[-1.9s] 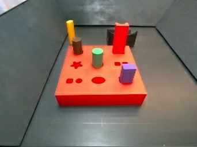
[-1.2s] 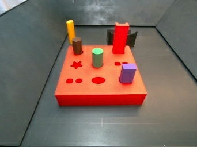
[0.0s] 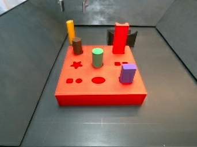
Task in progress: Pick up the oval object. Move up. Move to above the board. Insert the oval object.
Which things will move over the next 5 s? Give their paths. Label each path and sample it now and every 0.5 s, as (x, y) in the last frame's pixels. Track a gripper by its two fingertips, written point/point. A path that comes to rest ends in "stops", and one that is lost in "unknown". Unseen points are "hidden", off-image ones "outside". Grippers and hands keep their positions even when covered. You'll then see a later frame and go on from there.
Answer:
yellow oval peg: (71, 32) (71, 32) (71, 32) (71, 32) (71, 32) (72, 31) (72, 25) (67, 19) (61, 11) (57, 3) hidden
gripper: (84, 14)/(65, 12) (84, 22)/(66, 20) (82, 29)/(65, 26) (80, 32)/(64, 28) (75, 30)/(68, 29) (76, 29)/(69, 28) (76, 25)/(69, 23) (74, 16)/(66, 14) (63, 6)/(54, 5) outside outside

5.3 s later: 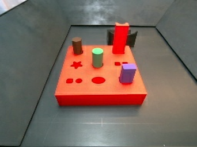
yellow oval peg: hidden hidden hidden hidden hidden hidden hidden hidden (82, 0) (97, 0) (101, 0)

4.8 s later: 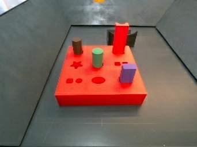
yellow oval peg: (99, 0) (103, 0) (104, 3) (104, 13) (102, 21) (100, 32) (100, 47) (103, 56) (100, 64) (99, 69) (98, 72)
gripper: outside outside outside (110, 5)/(100, 2) (106, 16)/(101, 11) (99, 32)/(98, 26) (102, 48)/(100, 41) (104, 57)/(103, 49) (100, 65)/(99, 57) (100, 66)/(99, 58) (100, 68)/(99, 60)

